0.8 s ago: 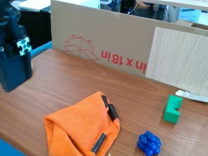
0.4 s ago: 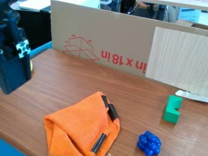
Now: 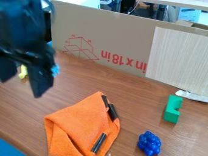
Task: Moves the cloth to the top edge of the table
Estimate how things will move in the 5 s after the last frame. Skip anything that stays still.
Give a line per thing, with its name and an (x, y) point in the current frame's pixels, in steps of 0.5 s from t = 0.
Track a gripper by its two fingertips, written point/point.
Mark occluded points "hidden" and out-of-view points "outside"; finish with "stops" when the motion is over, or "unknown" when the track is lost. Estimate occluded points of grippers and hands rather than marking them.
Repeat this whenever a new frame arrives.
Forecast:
orange cloth: (82, 131) (82, 131) (82, 131) (82, 131) (83, 129) (88, 105) (92, 99) (94, 112) (97, 137) (100, 141) (96, 124)
black robot gripper: (3, 82)/(37, 97) (20, 111)/(49, 122) (38, 112)/(65, 118) (42, 121)/(68, 127) (47, 123)/(71, 130) (57, 99)/(78, 103) (63, 95)/(85, 98) (64, 109)/(87, 113) (62, 132)/(88, 139) (64, 131)/(90, 138) (65, 114)/(88, 119)

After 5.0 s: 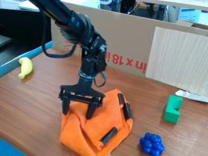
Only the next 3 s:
orange cloth: (96, 124) (89, 102) (85, 95) stops
black robot gripper: (65, 114)/(88, 119) (61, 92)/(83, 94) (59, 78)/(81, 78) (45, 59)/(71, 60) (37, 49)/(65, 49) stops

